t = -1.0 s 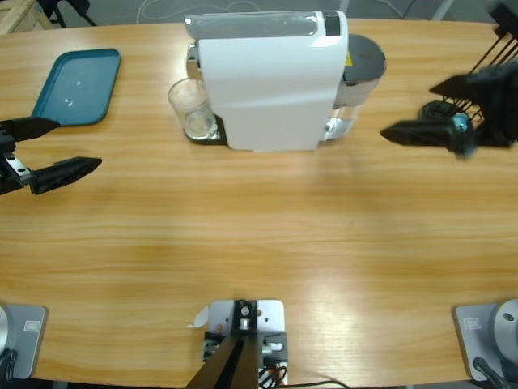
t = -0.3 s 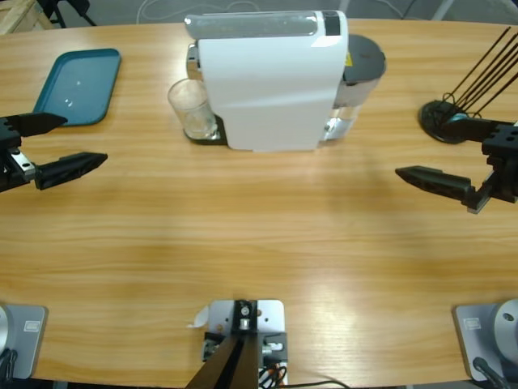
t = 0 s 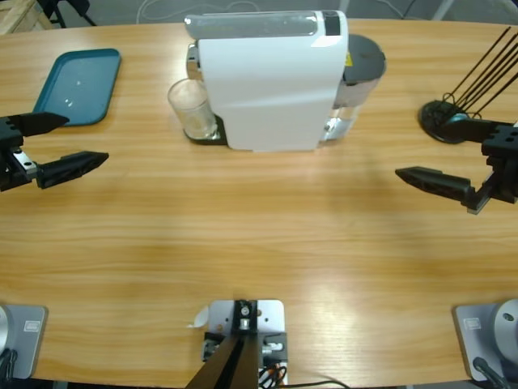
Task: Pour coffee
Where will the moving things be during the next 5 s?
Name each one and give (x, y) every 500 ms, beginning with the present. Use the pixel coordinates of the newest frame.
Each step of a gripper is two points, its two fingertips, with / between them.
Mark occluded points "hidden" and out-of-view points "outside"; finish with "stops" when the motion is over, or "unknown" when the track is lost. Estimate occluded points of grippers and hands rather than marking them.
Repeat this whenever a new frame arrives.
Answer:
left gripper: (109, 155)/(70, 120) (109, 154)/(70, 119) (110, 155)/(71, 119) (111, 155)/(72, 120) (111, 157)/(73, 122) (112, 158)/(74, 123) (113, 160)/(75, 123) (116, 162)/(79, 125) (117, 163)/(80, 126) (112, 158)/(74, 121) (131, 143)/(92, 109)

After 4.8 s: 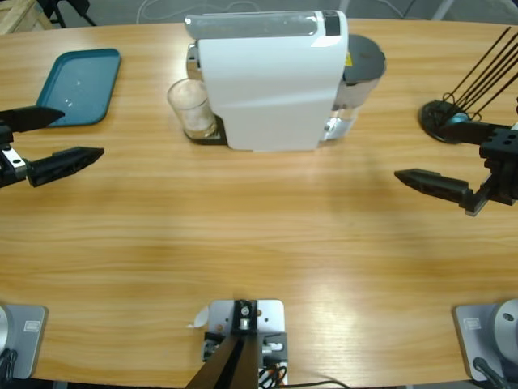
clear glass cup: (193, 109) (193, 109) (193, 109) (193, 109) (192, 109) (193, 109) (125, 94) (57, 79) (51, 92) (56, 93) (59, 89)
left gripper: (104, 150)/(66, 113) (172, 132)/(133, 101) (200, 125)/(164, 98) (211, 118)/(180, 94) (212, 113)/(183, 91) (215, 114)/(193, 96) (146, 93)/(126, 78) (78, 71)/(60, 59) (72, 83)/(53, 72) (75, 81)/(56, 71) (77, 72)/(58, 64)

